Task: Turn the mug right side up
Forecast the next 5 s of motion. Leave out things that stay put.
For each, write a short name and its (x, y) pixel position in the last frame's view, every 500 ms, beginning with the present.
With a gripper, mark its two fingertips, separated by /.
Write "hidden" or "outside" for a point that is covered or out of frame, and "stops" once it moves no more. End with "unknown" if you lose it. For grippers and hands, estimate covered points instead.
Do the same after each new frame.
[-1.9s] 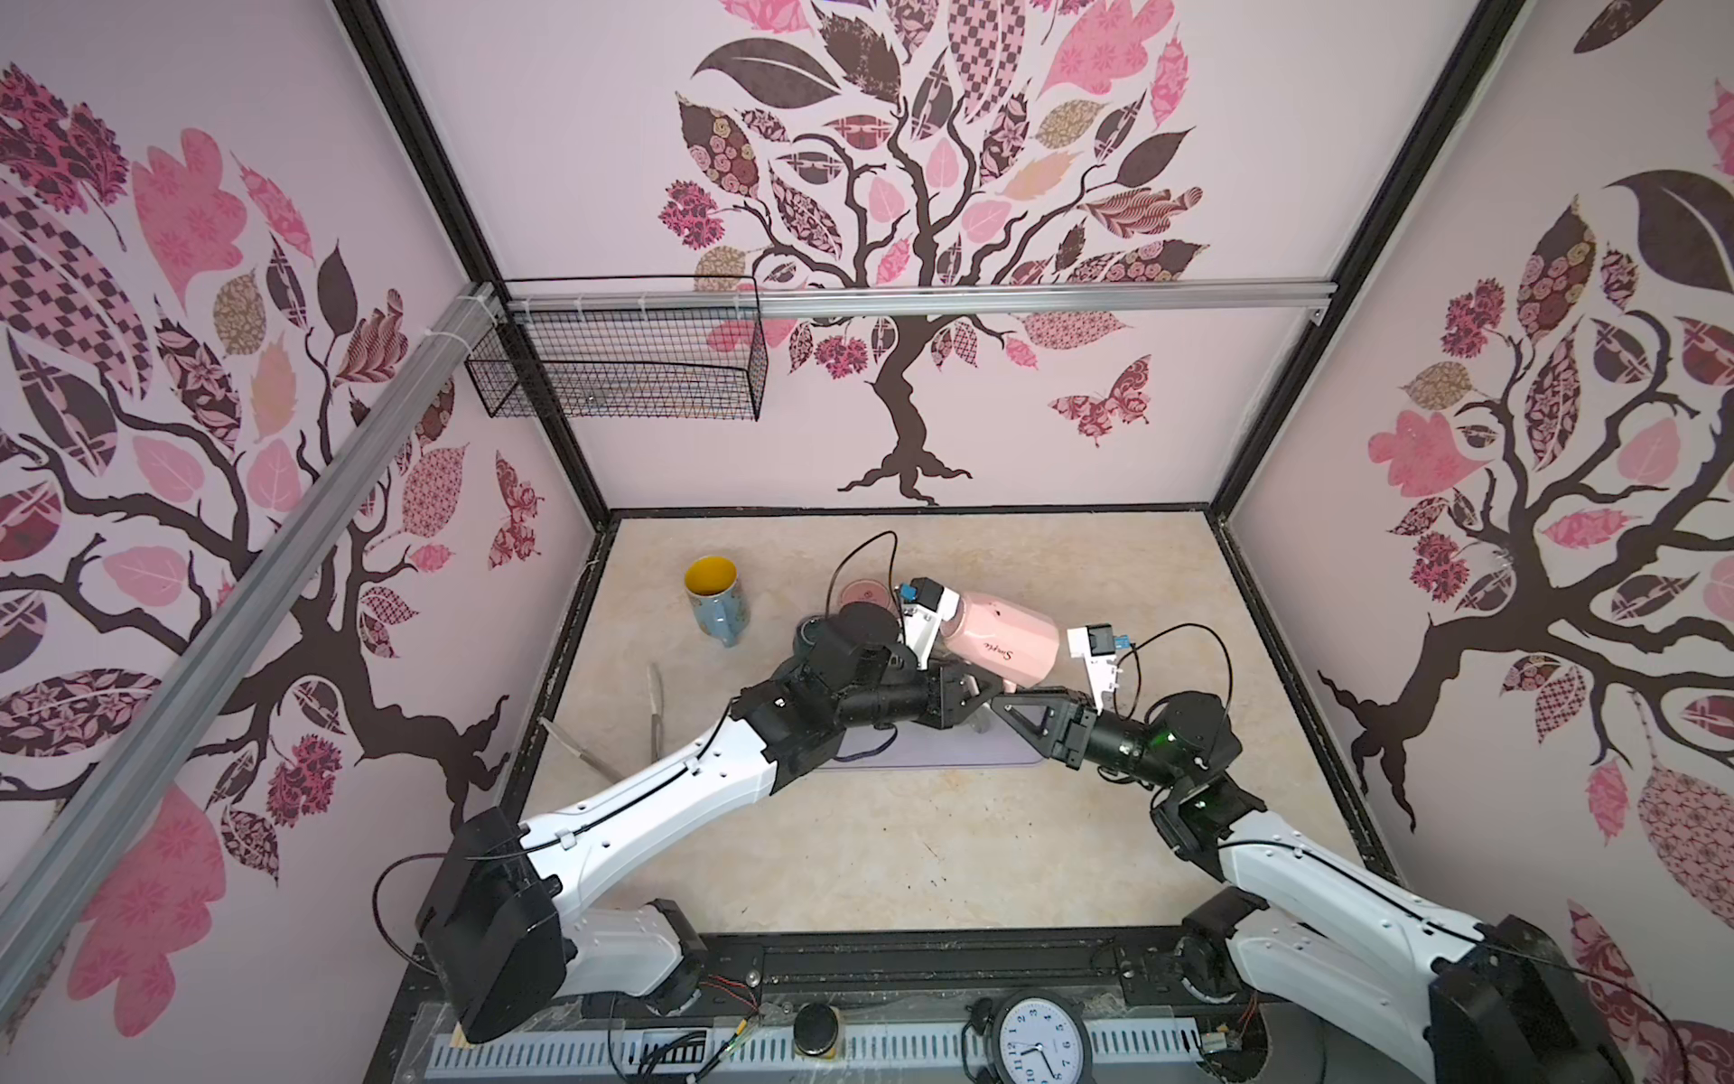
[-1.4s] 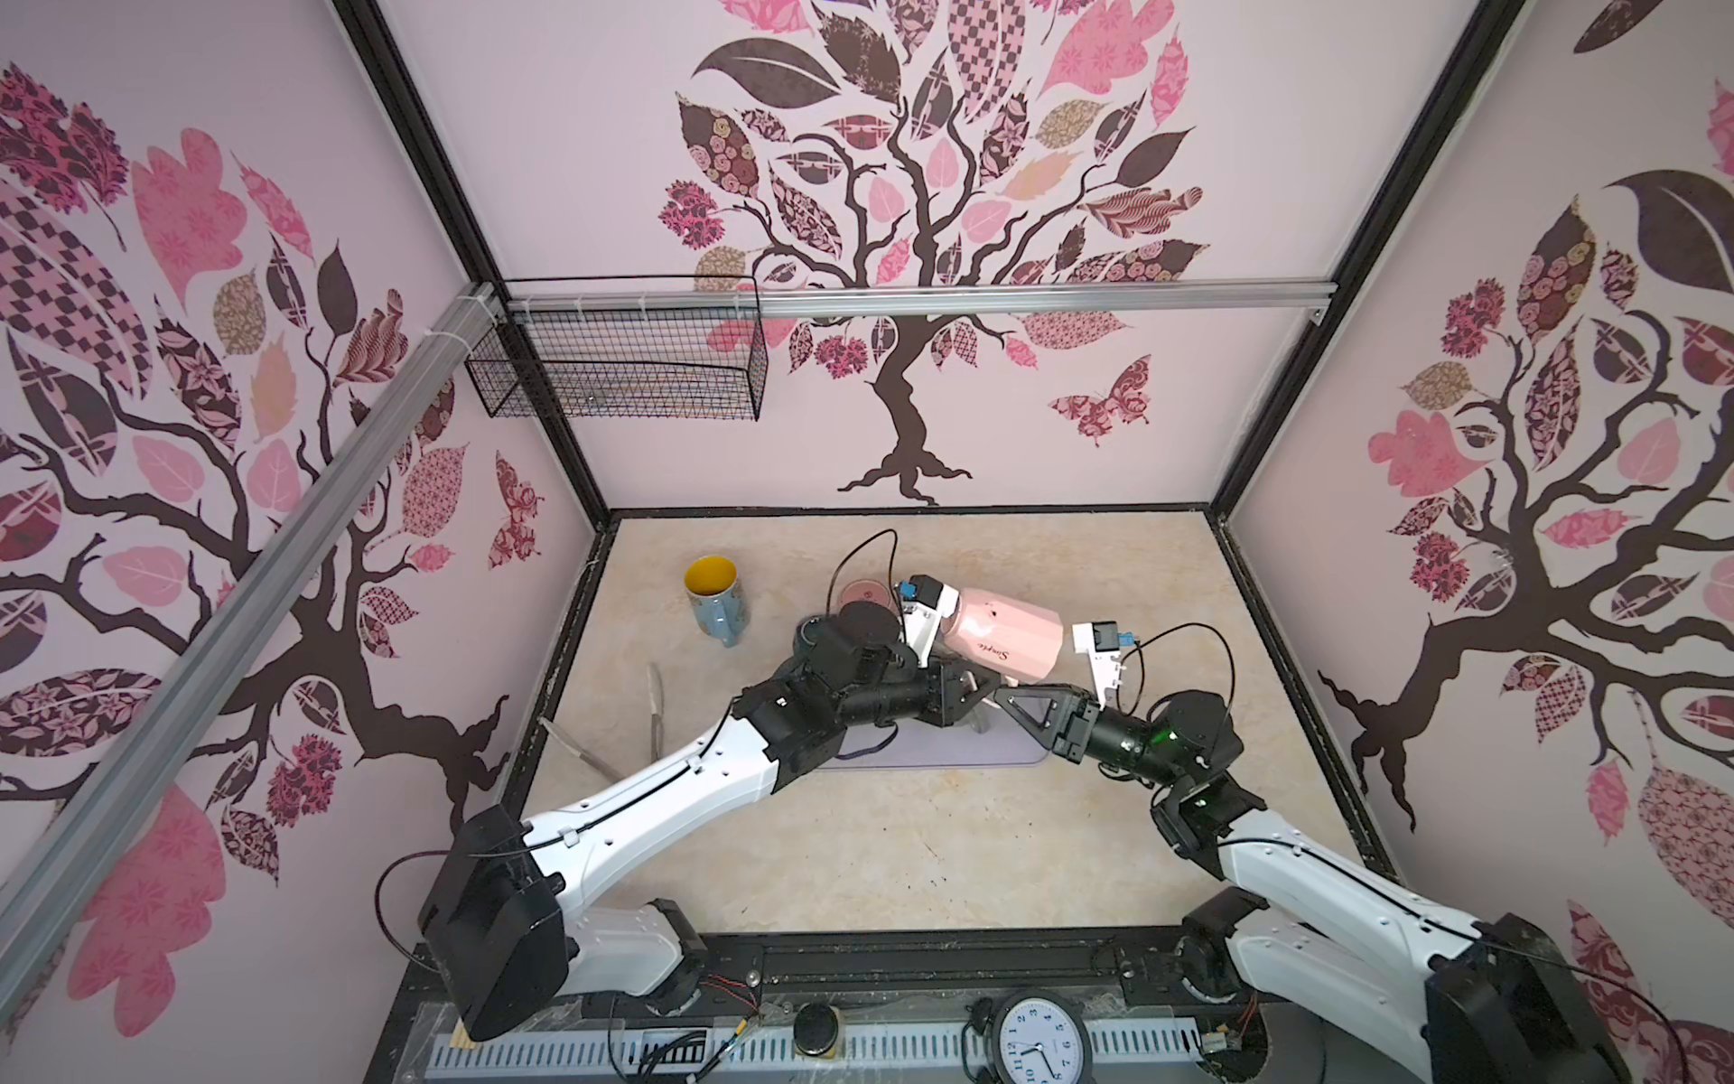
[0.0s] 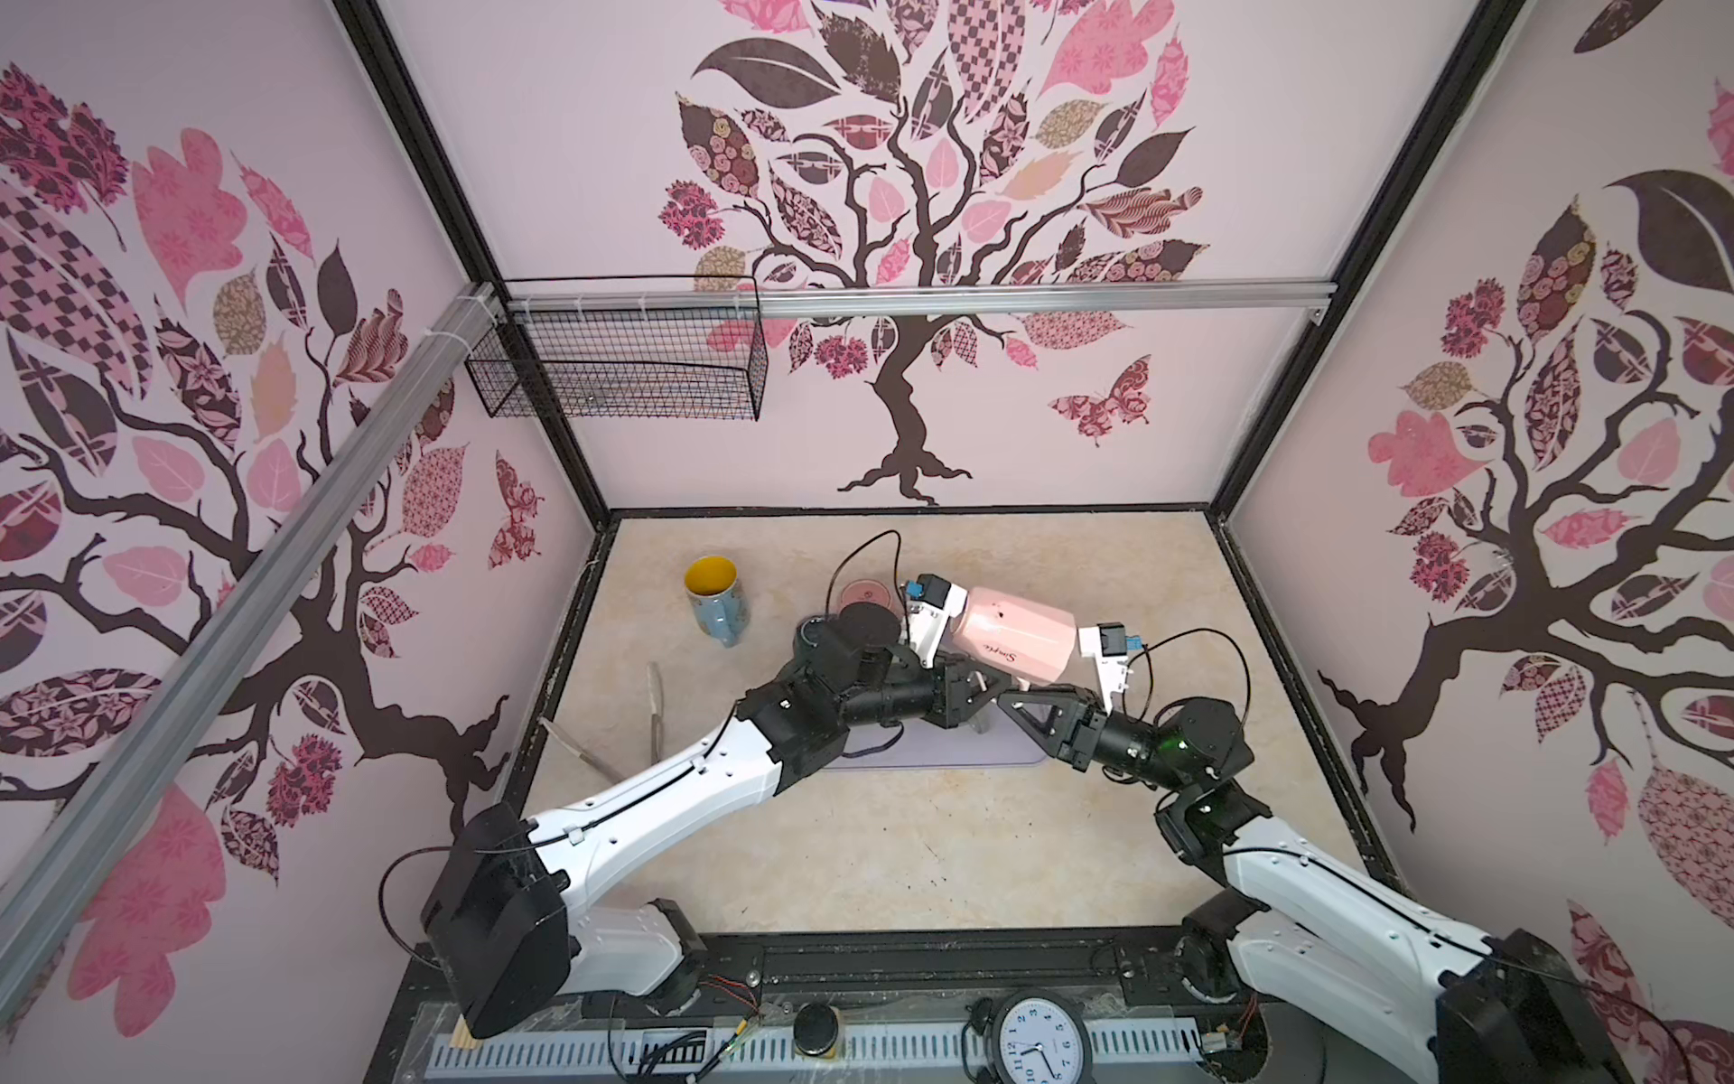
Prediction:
pink mug with white interior: (1013, 634) (1013, 640) (1011, 640) (1010, 640) (1008, 639) (1007, 638) (1006, 637) (1020, 638) (1045, 639) (1076, 619) (1088, 610)
robot's left gripper: (1004, 681)/(1011, 683) (1003, 686)/(1010, 688) (1002, 688)/(1009, 691) (1001, 687)/(1009, 689) (999, 686)/(1007, 688) (986, 682)/(1005, 687) (967, 675)/(1005, 684) (981, 682)/(1023, 696) (953, 674)/(1001, 690) (921, 666)/(975, 679) (878, 672)/(933, 683)
robot's right gripper: (998, 699)/(999, 693) (1001, 700)/(1000, 695) (1002, 698)/(1002, 693) (1005, 694)/(1005, 691) (1004, 693)/(1004, 690) (1002, 691)/(1002, 689) (1005, 687)/(1005, 685) (1012, 689)/(1016, 691) (1030, 692)/(1036, 694) (1064, 649)/(1074, 652) (1094, 634)/(1105, 638)

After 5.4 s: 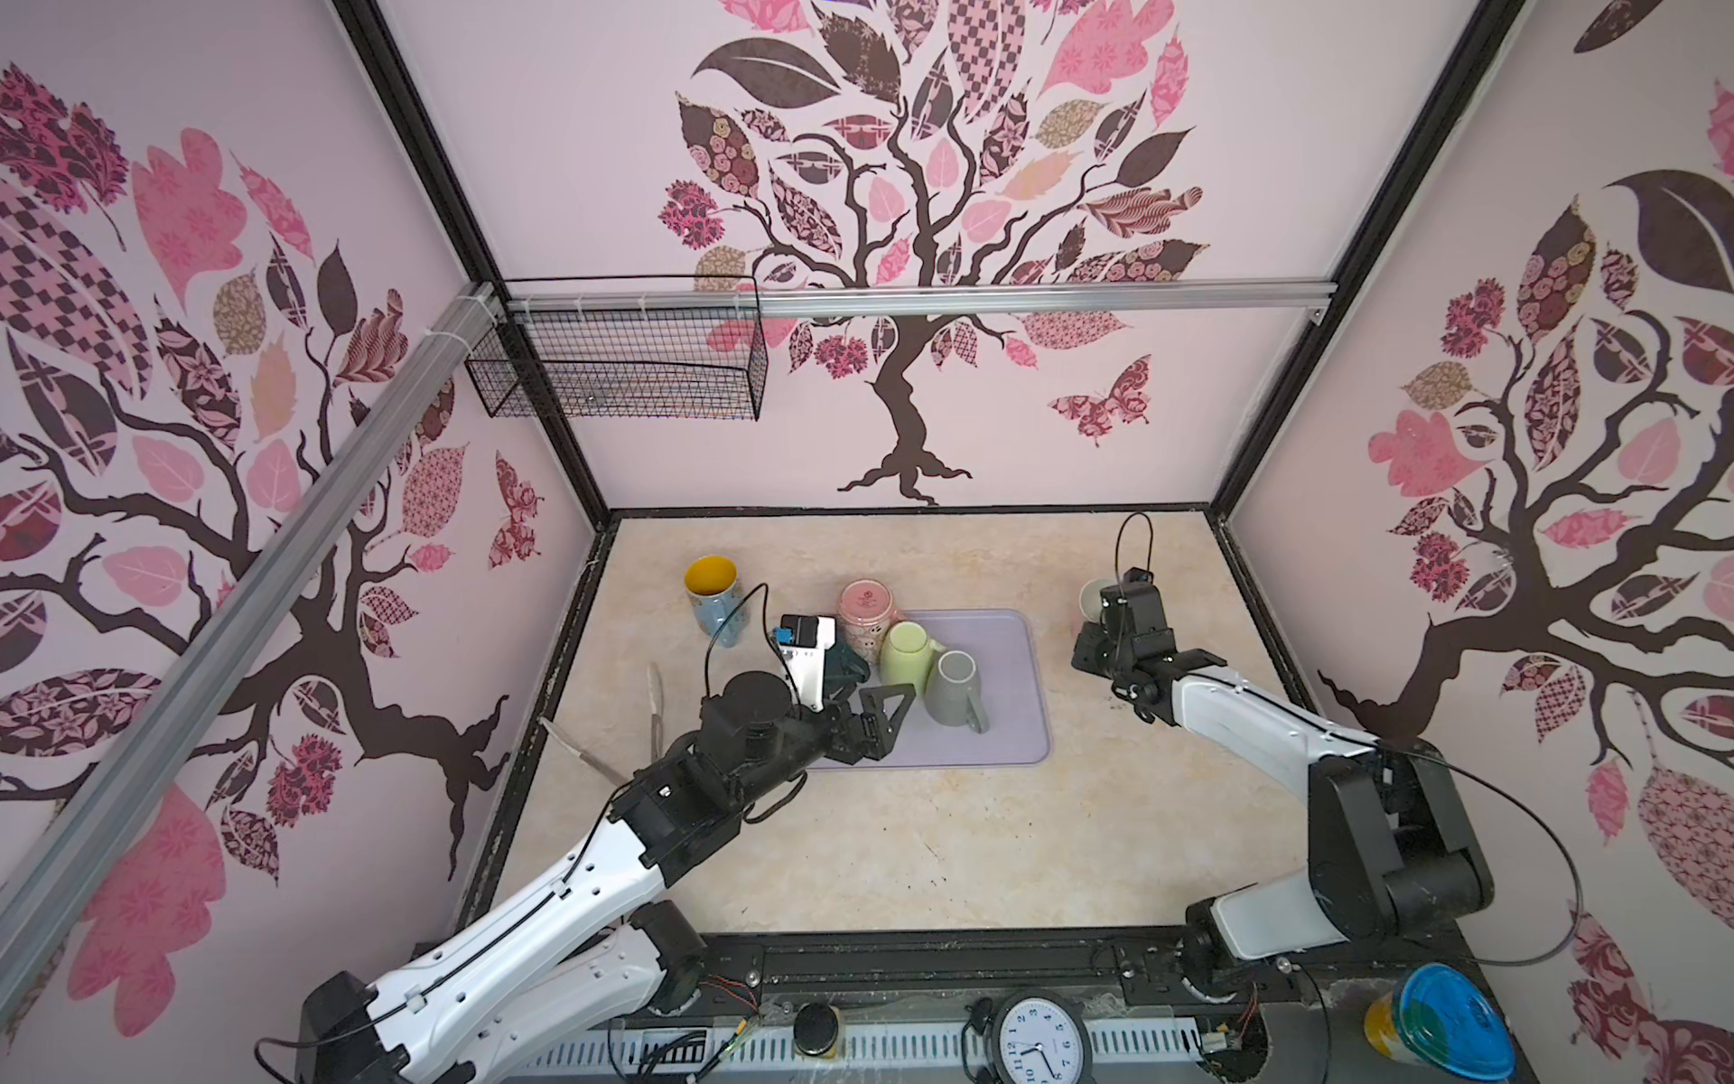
robot's left gripper: (858, 683)/(915, 693) (843, 688)/(902, 696) (840, 689)/(900, 697) (843, 693)/(903, 700) (841, 703)/(904, 709) (838, 709)/(904, 715) stops
robot's right gripper: (1092, 640)/(1103, 643) (1085, 630)/(1096, 634) (1080, 623)/(1096, 628) (1063, 612)/(1119, 630) (1083, 593)/(1146, 616) (1098, 645)/(1161, 666) (1078, 688)/(1137, 708) (1016, 721)/(1068, 728) (981, 710)/(1017, 703) (969, 705)/(1001, 695) (969, 710)/(991, 702)

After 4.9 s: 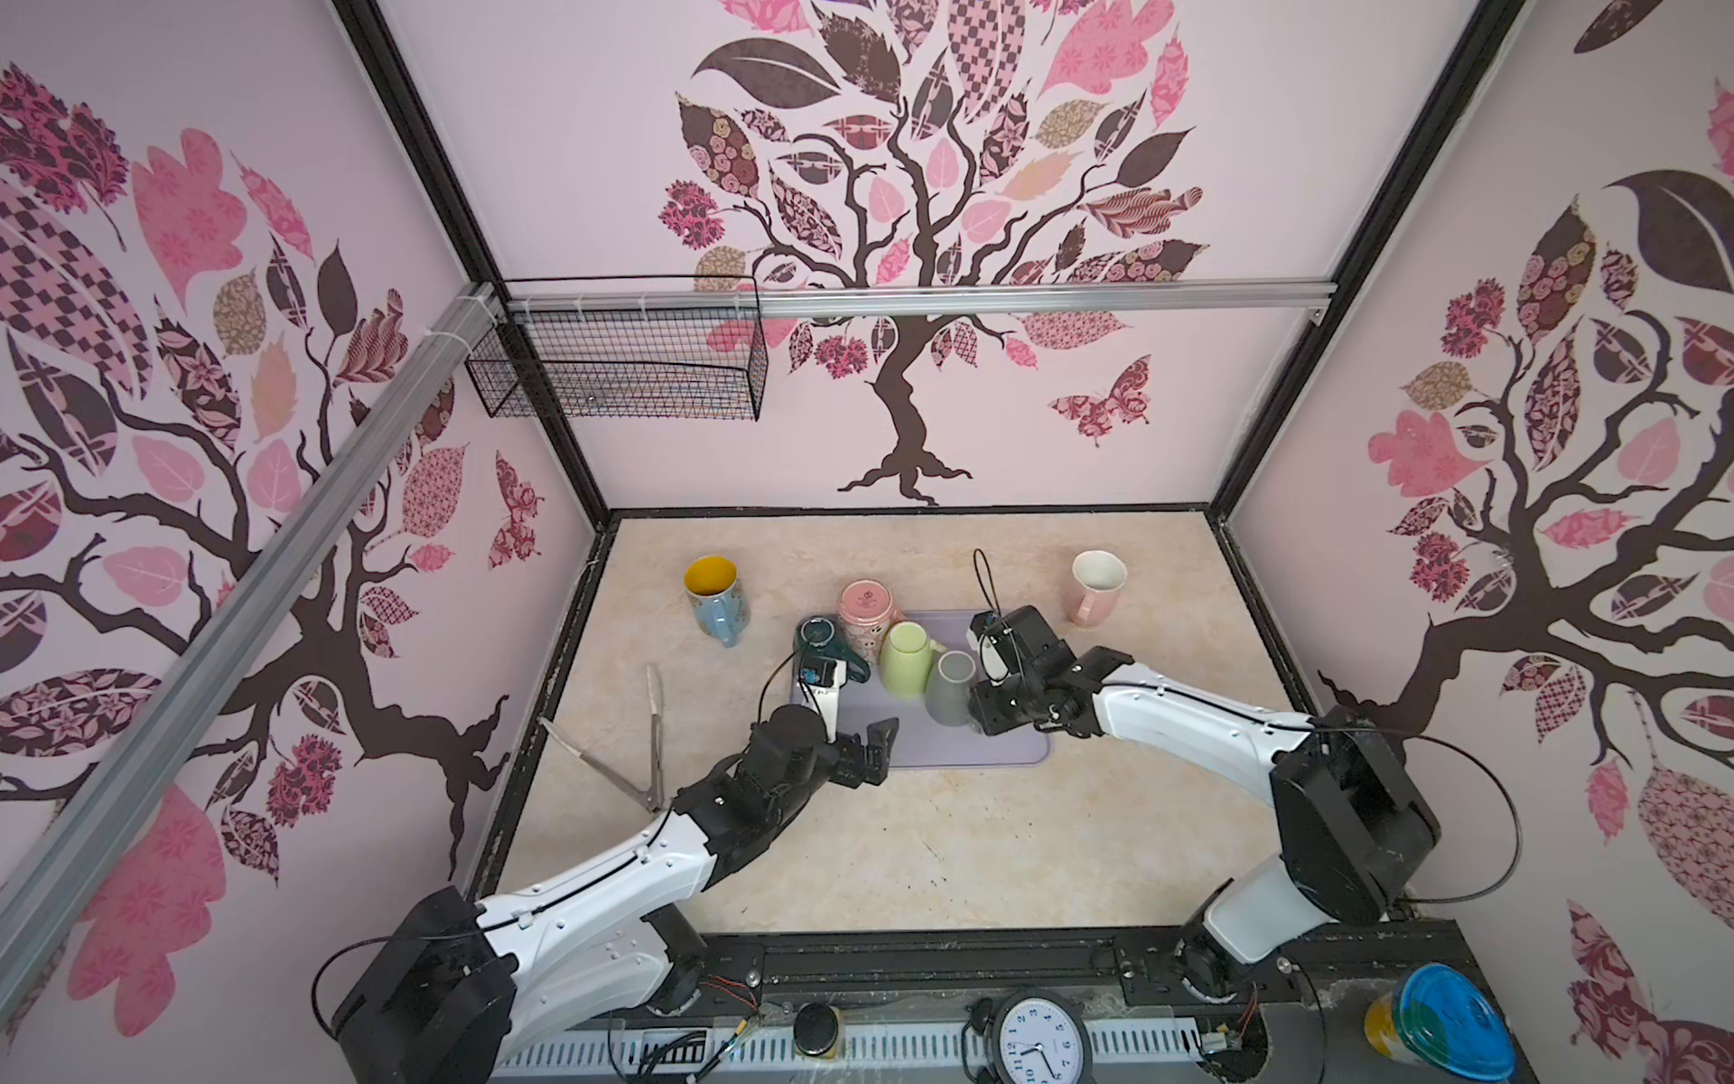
grey mug: (954, 688) (955, 686) (956, 683) (962, 680) (962, 680) (962, 680) (967, 684) (978, 688) (981, 694) (984, 694) (988, 680)

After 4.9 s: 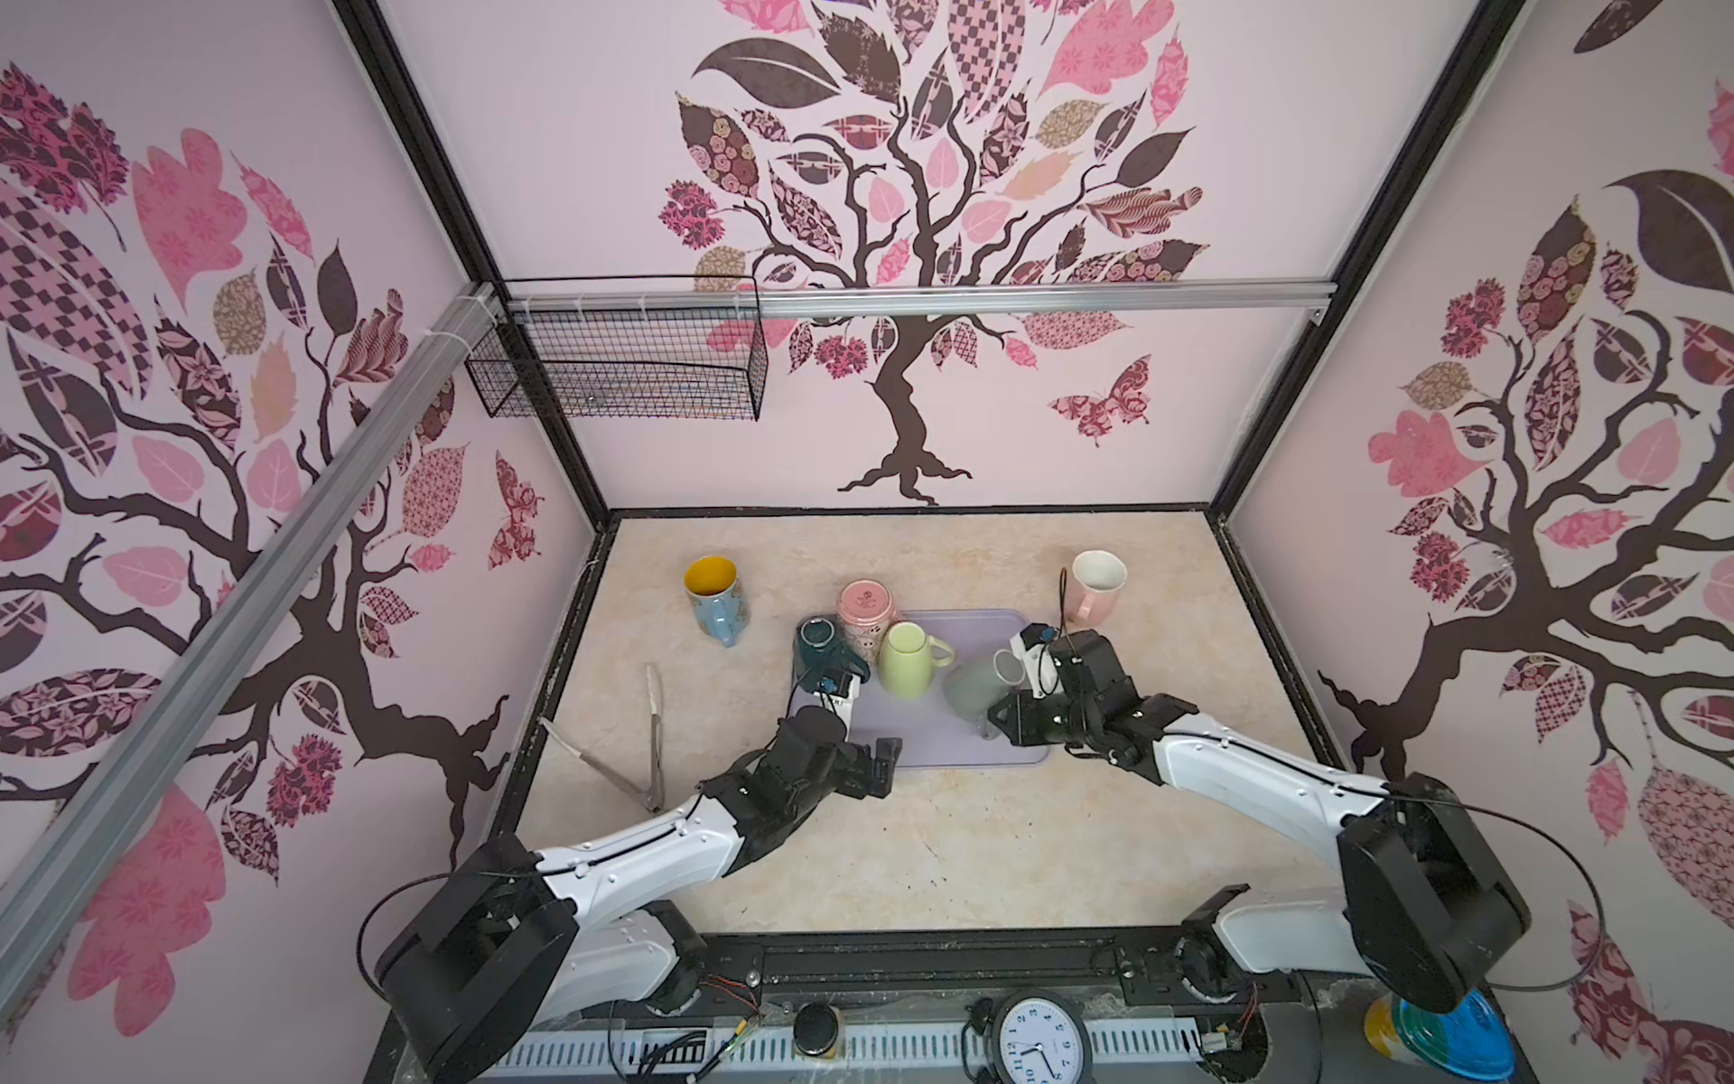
grey mug: (986, 683) (997, 667) (1000, 661) (1005, 648) (992, 634) stops
robot's left gripper: (839, 730)/(900, 746) (839, 731)/(900, 747) (847, 716)/(908, 732) (878, 671)/(937, 687) (904, 666)/(955, 687) (922, 675)/(968, 693) (940, 676)/(974, 689) (960, 674)/(988, 686) (971, 672)/(996, 680) stops
robot's right gripper: (990, 714)/(999, 713) (1003, 699)/(1011, 699) (1005, 693)/(1012, 694) (1007, 681)/(1014, 682) (994, 668)/(998, 668) stops

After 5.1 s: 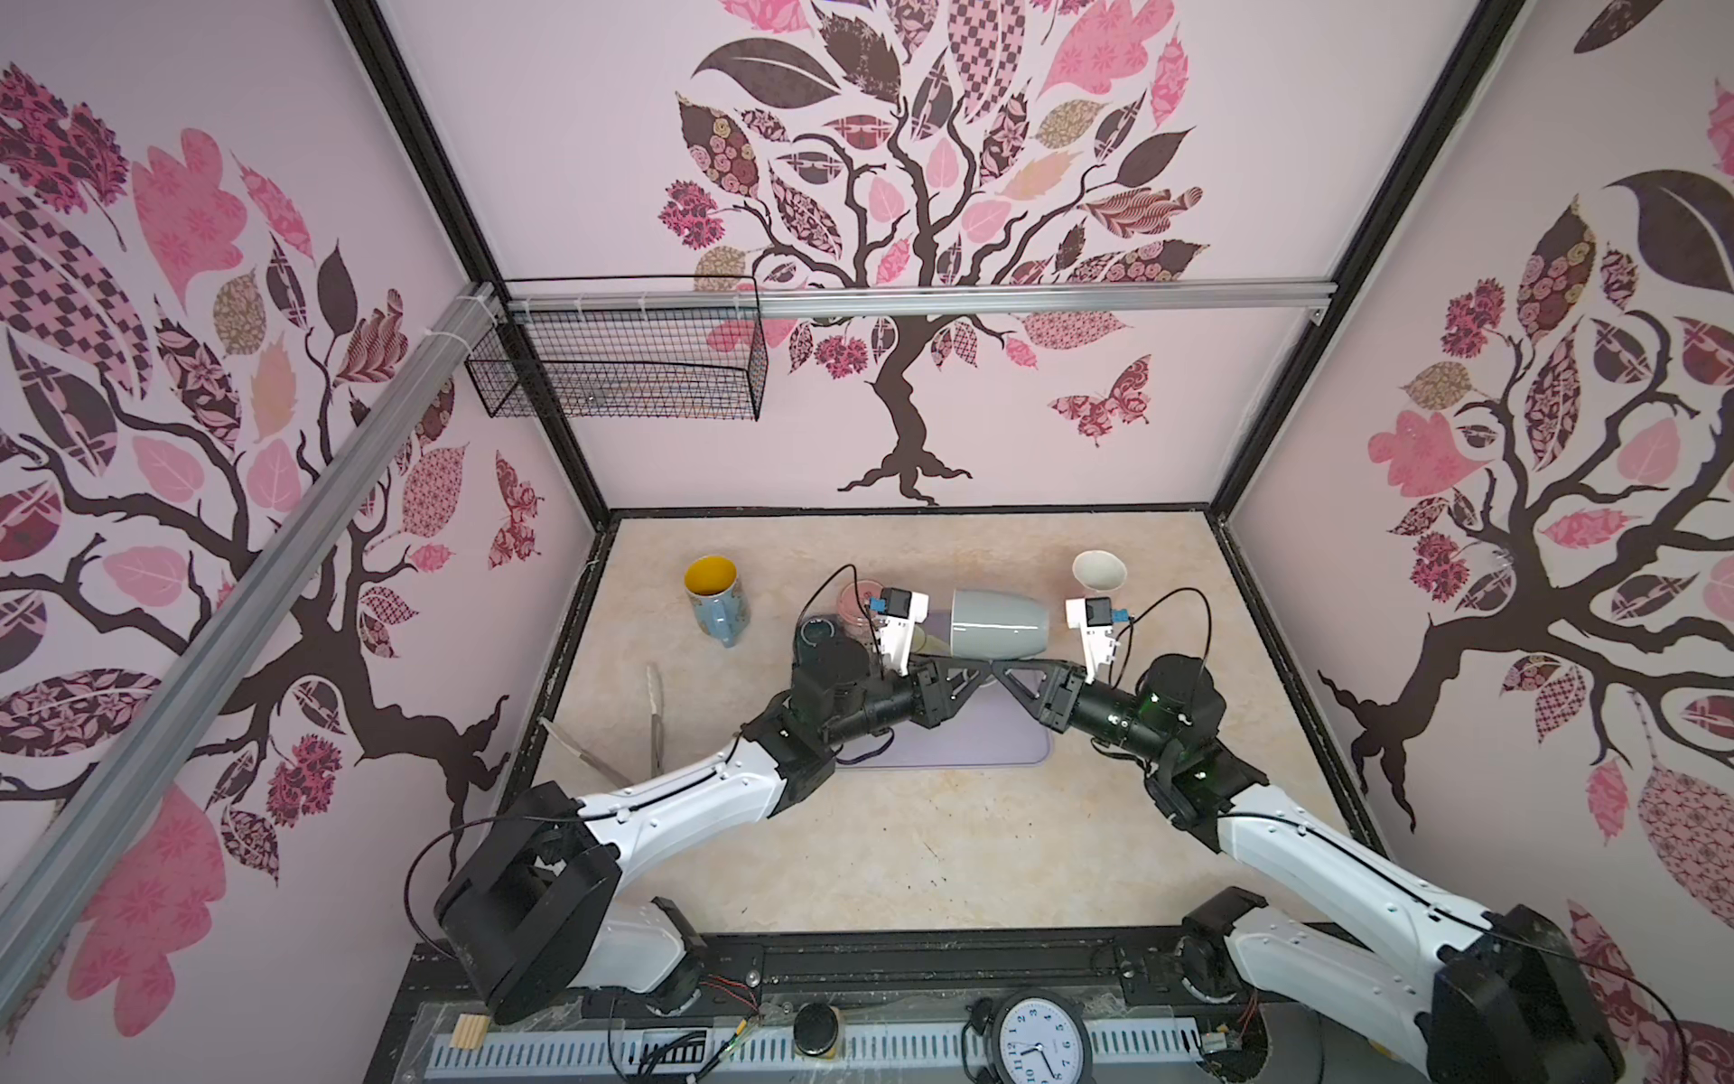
grey mug: (997, 629) (992, 634) (992, 634) (989, 633) (992, 635) (994, 640) (976, 640) (944, 642) (900, 622) (870, 614) (821, 600)
robot's left gripper: (978, 668)/(991, 671) (977, 677)/(986, 679) (976, 678)/(983, 680) (973, 678)/(980, 679) (972, 675)/(980, 677) (979, 686)/(986, 689) (958, 682)/(967, 685) (931, 684)/(941, 686) (894, 662)/(904, 663) (868, 655)/(878, 655) (830, 646)/(840, 646)
robot's right gripper: (991, 667)/(994, 666) (988, 671)/(992, 670) (986, 671)/(990, 670) (983, 672)/(986, 671) (981, 670)/(986, 668) (980, 686)/(991, 682) (982, 685)/(997, 678) (995, 678)/(1028, 670) (1011, 682)/(1054, 680) (1018, 703)/(1065, 706) (1014, 723)/(1059, 724)

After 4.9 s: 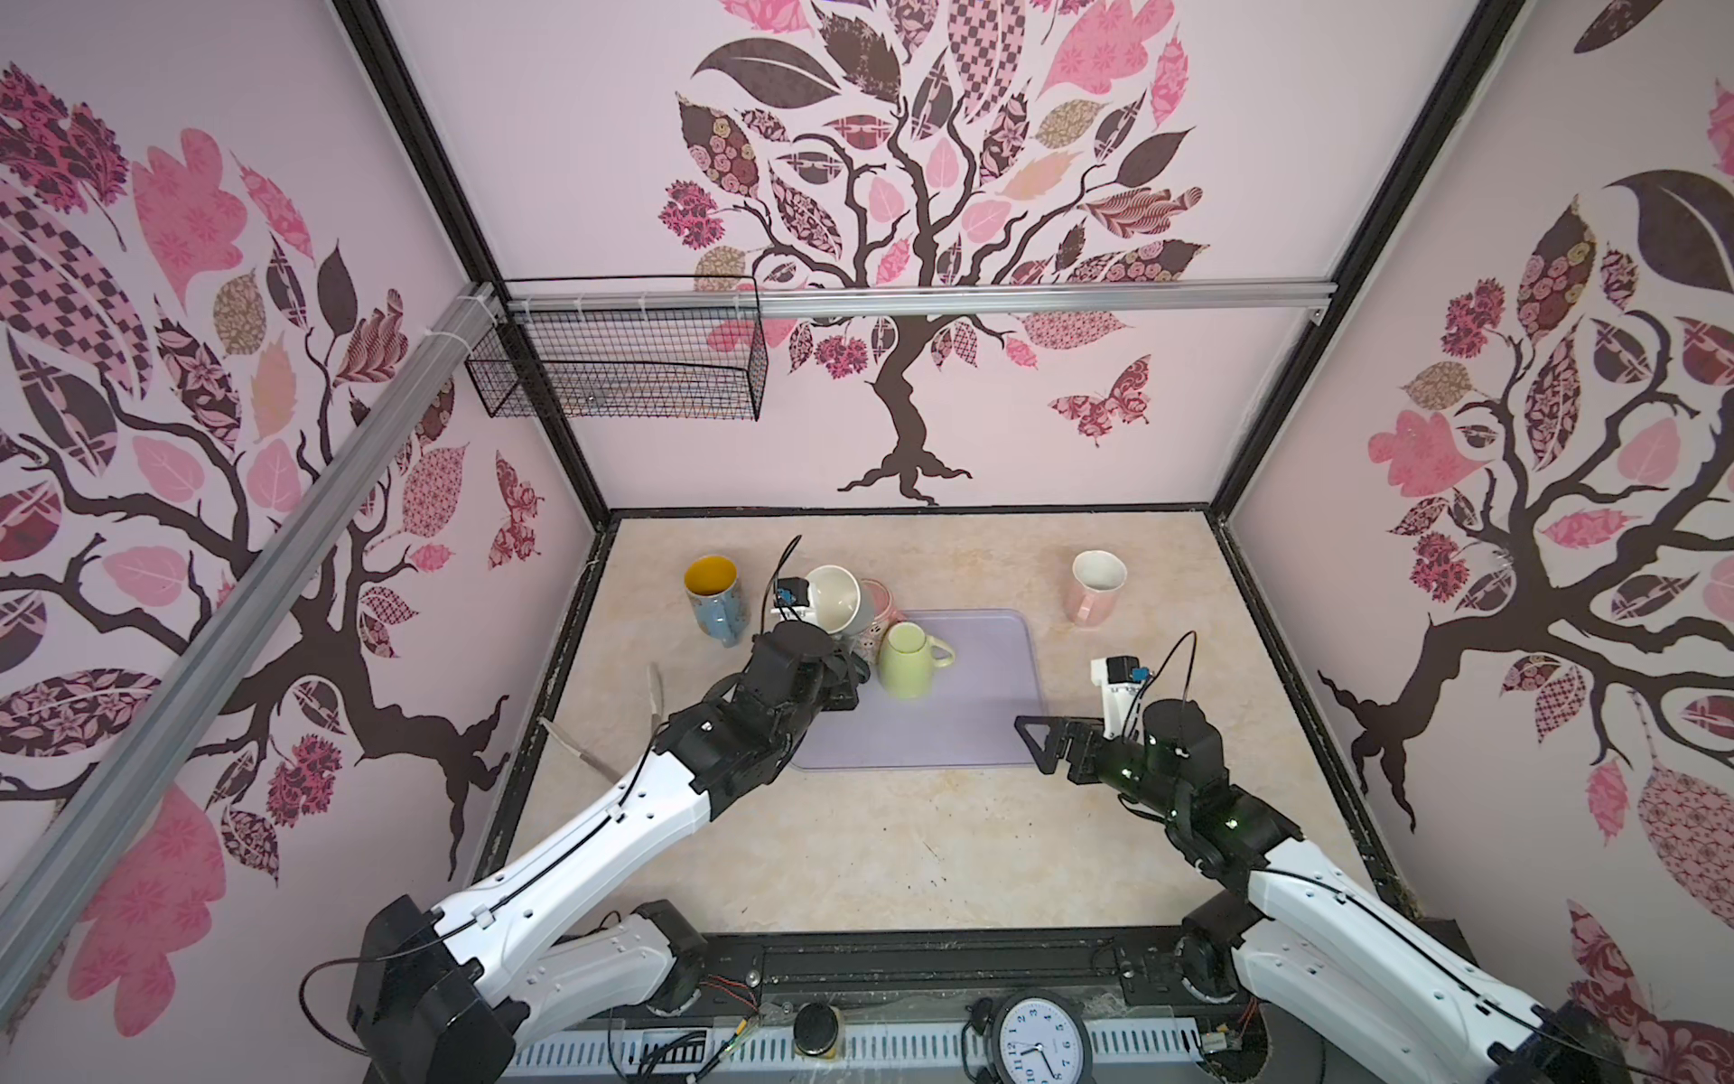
grey mug: (837, 602) (756, 593) (680, 588) (672, 596) stops
robot's left gripper: (835, 648)/(845, 647) (757, 641)/(768, 638) (690, 632)/(701, 627) (665, 627)/(674, 621) (673, 624)/(681, 620) (673, 616)/(681, 612) (672, 625)/(679, 621) (652, 620)/(688, 600) (662, 635)/(713, 609) (707, 672)/(768, 646) (758, 692)/(813, 673)
robot's right gripper: (1017, 721)/(1062, 722) (1006, 726)/(1047, 726) (1004, 729)/(1045, 728) (1005, 731)/(1046, 729) (1008, 737)/(1051, 734) (1009, 736)/(1053, 733) (1008, 737)/(1053, 735) (1008, 739)/(1053, 737) (1001, 747)/(1047, 748) (967, 723)/(1016, 719) (938, 698)/(990, 687)

